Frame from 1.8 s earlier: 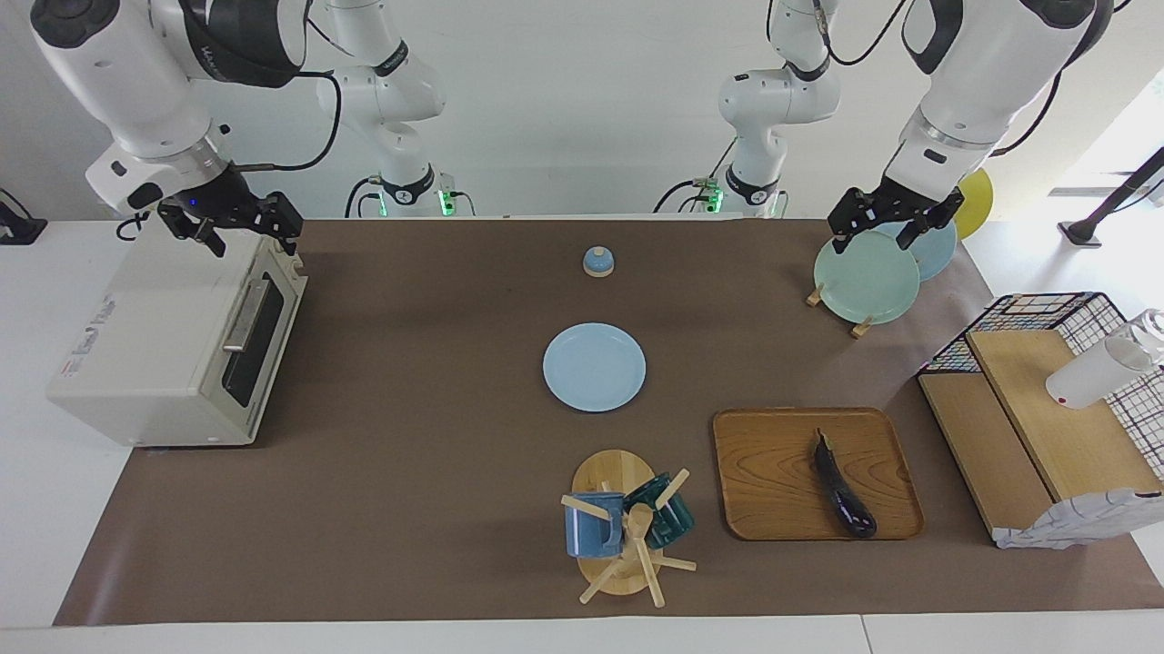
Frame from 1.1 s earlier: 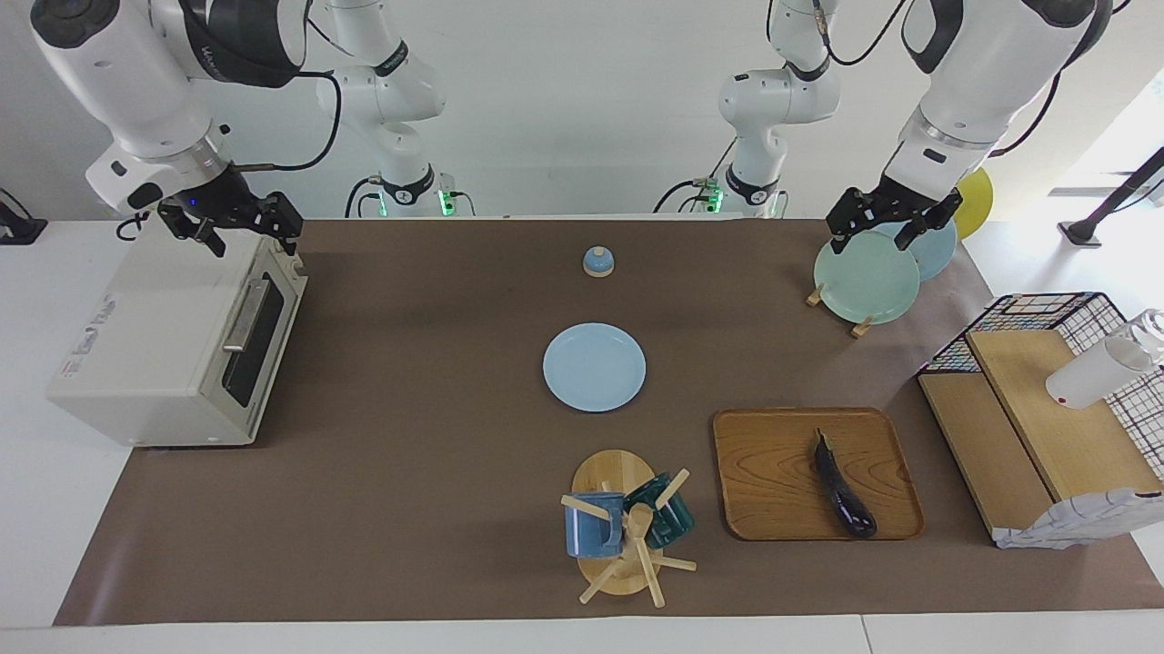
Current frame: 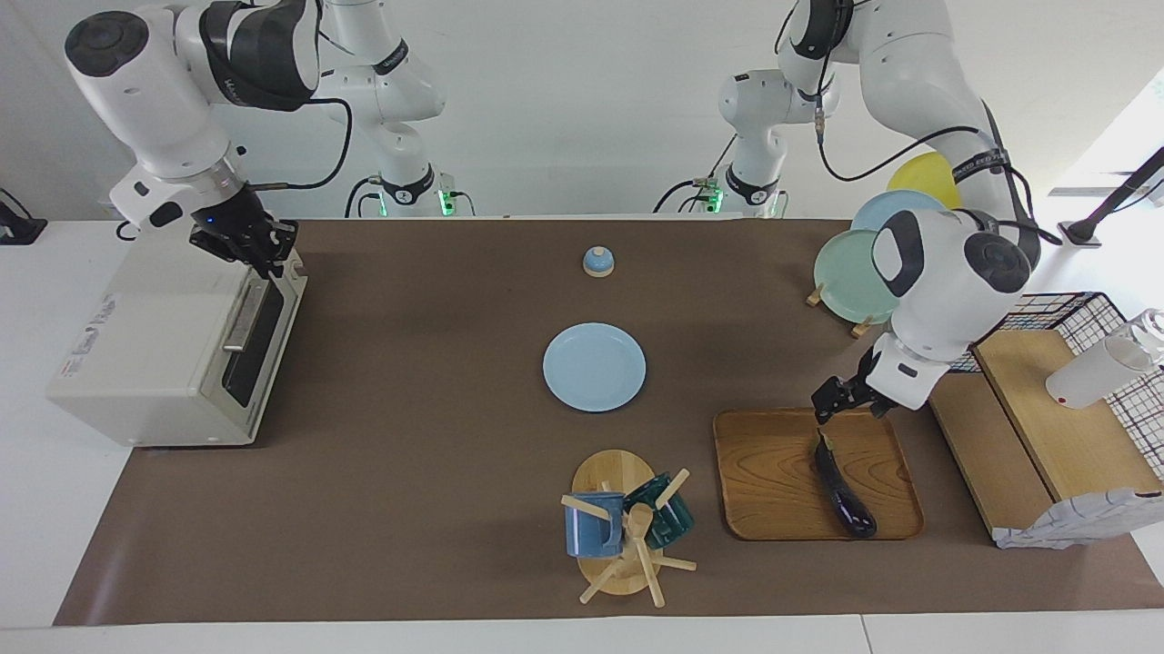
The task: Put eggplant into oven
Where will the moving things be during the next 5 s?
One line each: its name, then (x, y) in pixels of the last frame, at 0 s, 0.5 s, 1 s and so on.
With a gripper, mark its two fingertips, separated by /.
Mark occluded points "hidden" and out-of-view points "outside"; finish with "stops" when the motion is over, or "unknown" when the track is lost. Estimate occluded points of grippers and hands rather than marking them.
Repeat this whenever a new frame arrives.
dark purple eggplant: (842, 490) (842, 490) (842, 490) (842, 490) (842, 490) (851, 474) (787, 406) (693, 356) (615, 356) (603, 369) (593, 367)
oven door with glass window: (256, 342) (256, 342) (256, 342) (256, 342) (257, 342) (265, 342) (289, 350) (308, 361) (315, 367) stops
robot's left gripper: (825, 423)/(876, 416) (817, 478)/(869, 473) (811, 487)/(863, 483) (808, 486)/(859, 482) (811, 485)/(854, 483) (832, 468)/(849, 466) (812, 371)/(829, 370) (657, 346)/(673, 345) (599, 353)/(615, 353) (589, 364)/(604, 364) (586, 364)/(618, 363)
robot's right gripper: (264, 274)/(279, 273) (259, 292)/(260, 292) (251, 304)/(251, 304) (253, 314)/(253, 314) (255, 316)/(256, 316) (275, 320)/(276, 320) (338, 344)/(338, 344) (364, 365)/(365, 365) (374, 373)/(374, 373) (410, 372)/(415, 371) (396, 368)/(442, 360)

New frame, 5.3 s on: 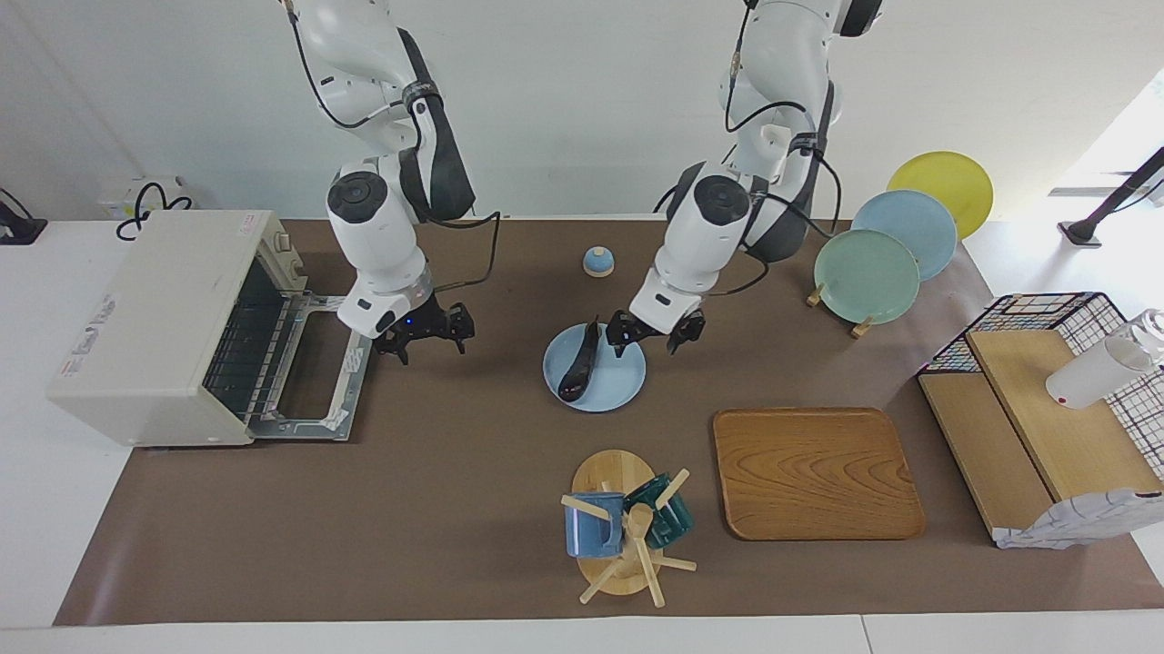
dark purple eggplant: (580, 365) (580, 365) (580, 365) (580, 365) (581, 365) (546, 363) (447, 358) (345, 349) (262, 343) (231, 341) (239, 339)
light blue plate: (595, 367) (595, 367) (595, 367) (595, 367) (594, 367) (562, 365) (458, 354) (357, 343) (275, 337) (245, 338) (250, 338)
robot's left gripper: (622, 358)/(670, 354) (788, 353)/(841, 347) (819, 318)/(876, 313) (814, 299)/(871, 296) (819, 280)/(877, 278) (820, 262)/(881, 264) (827, 250)/(888, 252) (834, 252)/(894, 252) stops
robot's right gripper: (408, 361)/(460, 352) (541, 330)/(593, 323) (617, 353)/(666, 345) (621, 368)/(659, 361) (627, 368)/(645, 364) (607, 355)/(609, 355) (508, 343)/(509, 342) (384, 320)/(386, 320) (328, 321)/(330, 321) (294, 326)/(295, 326) (293, 331)/(311, 328)

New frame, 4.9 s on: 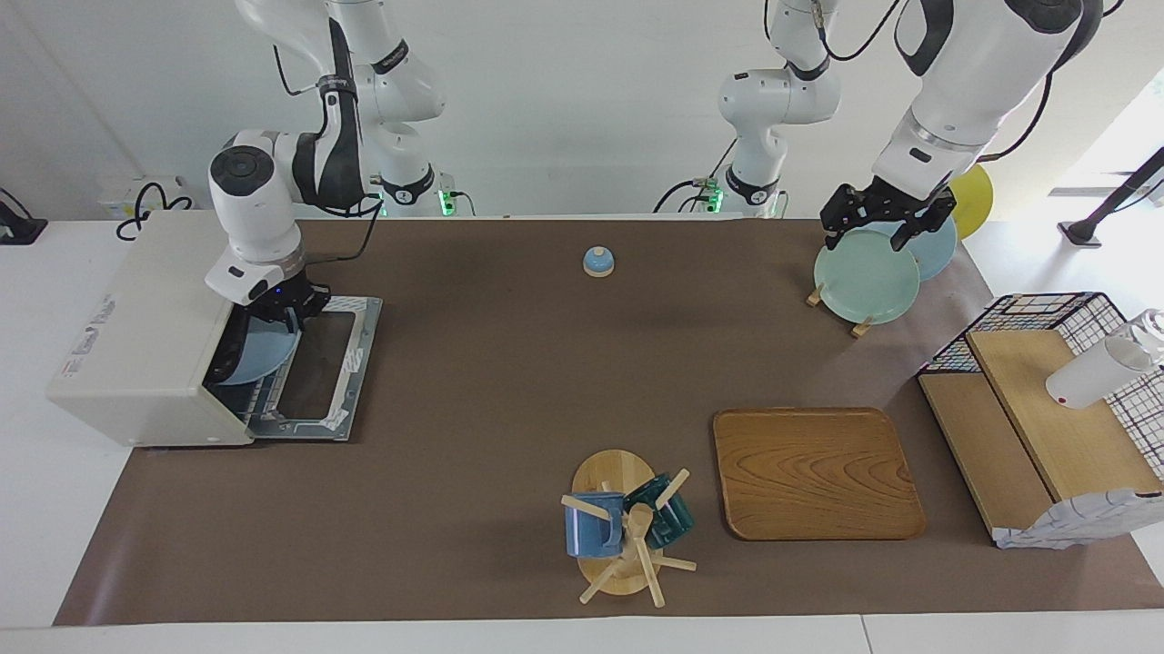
dark purple eggplant: (231, 340) (262, 338) (260, 336) (260, 336) (257, 334) (245, 327) hidden hidden hidden hidden hidden
light blue plate: (245, 338) (262, 338) (262, 338) (262, 338) (258, 337) (240, 334) (211, 334) stops
oven door with glass window: (316, 367) (316, 367) (316, 367) (316, 367) (313, 364) (294, 351) (260, 342) stops
robot's right gripper: (292, 330)/(300, 329) (332, 333)/(356, 328) (374, 363)/(375, 362) (374, 366)/(375, 366) (372, 366)/(372, 366) (340, 351)/(340, 351) (259, 322)/(260, 322) (253, 286)/(256, 285) (232, 270)/(285, 263) (235, 267)/(303, 259) (231, 264)/(298, 257)

